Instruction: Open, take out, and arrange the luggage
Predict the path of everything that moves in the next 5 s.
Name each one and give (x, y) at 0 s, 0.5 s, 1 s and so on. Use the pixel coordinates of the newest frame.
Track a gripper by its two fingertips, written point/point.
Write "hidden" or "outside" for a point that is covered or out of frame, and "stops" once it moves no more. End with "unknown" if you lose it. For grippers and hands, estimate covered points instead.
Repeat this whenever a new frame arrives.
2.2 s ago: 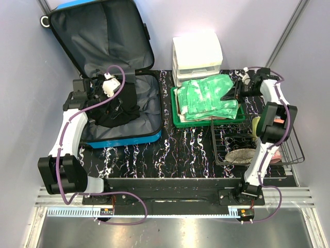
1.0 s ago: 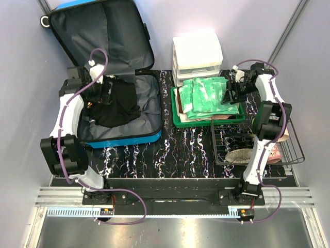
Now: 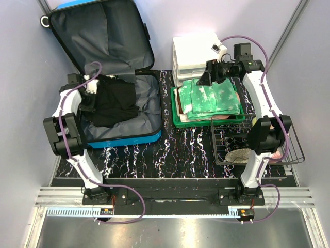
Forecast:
large black garment: (112, 103) (111, 103) (111, 104) (111, 104) (110, 104) (110, 105) (109, 105) (110, 106) (111, 108) (113, 109) (116, 111)
robot's left gripper: (95, 112)/(95, 112) (86, 107)/(98, 110) (111, 113)/(114, 123) (108, 118)/(109, 125) (109, 107)/(109, 107) (114, 107)/(114, 107) (102, 93)/(111, 103) (93, 82)/(105, 89) (105, 96)/(107, 98) (114, 110)/(114, 110) (120, 102)/(120, 102)
robot's right gripper: (197, 84)/(205, 81) (189, 87)/(196, 85) (188, 86)/(195, 84) (188, 88)/(195, 86) (187, 87)/(194, 85) (155, 97)/(161, 86) (133, 115)/(136, 101) (140, 110)/(145, 98) (146, 106)/(152, 95) (144, 98)/(150, 87) (146, 100)/(152, 90)

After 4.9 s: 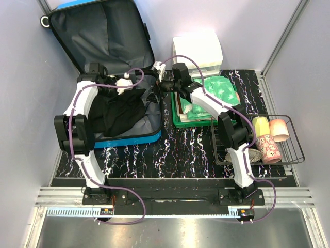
large black garment: (115, 110) (120, 118) (119, 123) (121, 124) (121, 124) (122, 124) (122, 124) (128, 114) (156, 94) (191, 84) (206, 93)
robot's left gripper: (118, 100)/(118, 100) (124, 121)/(124, 121) (126, 124)/(126, 124) (125, 126)/(125, 126) (125, 125)/(125, 125) (126, 124)/(126, 124) (127, 122)/(127, 122) (116, 86)/(122, 103) (107, 74)/(119, 86) (109, 77)/(121, 89) (110, 80)/(121, 91)
robot's right gripper: (145, 100)/(151, 89) (149, 114)/(152, 101) (134, 124)/(132, 106) (129, 124)/(123, 107) (137, 129)/(133, 112) (132, 115)/(131, 97) (131, 127)/(127, 116) (137, 110)/(137, 110) (162, 78)/(162, 78) (208, 64)/(208, 64) (218, 92)/(218, 92)

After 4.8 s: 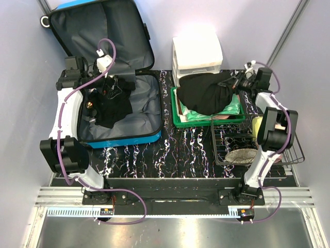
large black garment: (205, 92) (209, 93) (208, 94) (208, 95) (211, 95) stops
black printed t-shirt: (111, 100) (111, 100) (111, 100) (111, 100) (111, 101) (111, 102) (111, 103) (112, 104) (113, 107) (115, 110) (115, 110)
robot's left gripper: (110, 79)/(121, 90) (108, 83)/(120, 92) (103, 93)/(115, 101) (111, 104)/(116, 116) (113, 109)/(114, 111) (113, 119)/(115, 126) (114, 122)/(114, 122) (122, 118)/(122, 118) (109, 99)/(119, 111) (120, 94)/(135, 98) (119, 97)/(126, 99)
robot's right gripper: (218, 85)/(218, 85) (226, 86)/(234, 91) (223, 80)/(235, 81) (206, 93)/(217, 93) (228, 87)/(242, 88) (229, 83)/(243, 84) (229, 80)/(243, 81) (229, 78)/(243, 78) (227, 76)/(240, 76) (220, 73)/(233, 71) (217, 73)/(230, 71)

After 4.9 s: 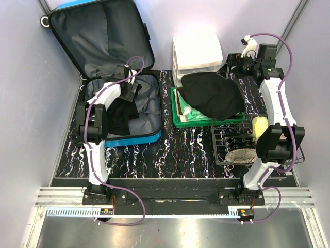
black printed t-shirt: (115, 111) (114, 109) (114, 109) (115, 109) (116, 109) (118, 111) (119, 112) (120, 113) (120, 115) (120, 118) (120, 121)
robot's left gripper: (118, 96)/(128, 100) (101, 96)/(101, 96) (96, 100)/(97, 100) (109, 91)/(110, 91) (100, 88)/(111, 89) (112, 102)/(118, 104) (117, 107)/(129, 112) (123, 111)/(136, 115) (127, 113)/(128, 113) (122, 125)/(122, 126) (118, 131)/(118, 133)
robot's right gripper: (217, 73)/(230, 71) (217, 73)/(230, 71) (217, 73)/(230, 71) (214, 74)/(227, 72) (214, 75)/(226, 73) (214, 75)/(226, 73) (214, 75)/(226, 73) (214, 75)/(226, 74) (212, 75)/(225, 73) (192, 76)/(203, 72) (153, 81)/(162, 77)

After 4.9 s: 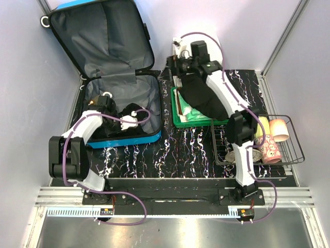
black printed t-shirt: (120, 121) (123, 121) (123, 121) (125, 116) (123, 105) (144, 82) (181, 79) (209, 92) (208, 97) stops
robot's left gripper: (118, 132)/(118, 134) (118, 127)/(118, 130) (118, 127)/(118, 129) (117, 124)/(117, 126) (116, 108)/(117, 111) (125, 83)/(126, 86) (173, 68)/(174, 71) (199, 91)/(199, 96) (175, 83)/(181, 99) (138, 83)/(148, 95) (136, 88)/(146, 100)
robot's right gripper: (159, 79)/(168, 75) (131, 103)/(139, 100) (130, 111)/(131, 110) (130, 100)/(130, 100) (135, 85)/(135, 85) (149, 60)/(149, 60) (204, 44)/(204, 44) (232, 84)/(232, 84) (236, 83)/(246, 83) (216, 78)/(228, 73) (205, 91)/(215, 86)

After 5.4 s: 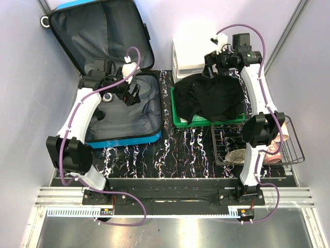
green tie-dye garment: (209, 99) (209, 99) (209, 99) (214, 99) hidden (253, 95) stops
large black garment: (212, 95) (212, 95) (212, 95) (216, 95) (245, 92) (258, 90) stops
black printed t-shirt: (208, 97) (208, 97) (209, 97) (212, 96) (242, 92) (256, 90) stops
green plastic tray: (208, 105) (208, 105) (208, 105) (211, 104) (238, 100) (252, 99) stops
white drawer unit: (197, 63) (197, 63) (197, 63) (197, 63) (197, 63) (197, 63) (197, 63) (197, 63) (197, 63) (190, 63) (186, 71)
robot's left gripper: (130, 89)/(140, 101) (118, 87)/(129, 97) (117, 89)/(129, 99) (106, 90)/(120, 98) (107, 90)/(121, 98) (105, 89)/(119, 95) (103, 86)/(118, 89) (101, 85)/(117, 86) (98, 85)/(114, 86) stops
robot's right gripper: (202, 75)/(214, 67) (175, 101)/(179, 88) (170, 120)/(169, 107) (175, 123)/(172, 110) (200, 114)/(200, 101) (213, 109)/(215, 97) (214, 77)/(225, 71) (222, 42)/(233, 42) (214, 55)/(224, 55) (212, 57)/(213, 57) (210, 65)/(210, 65)

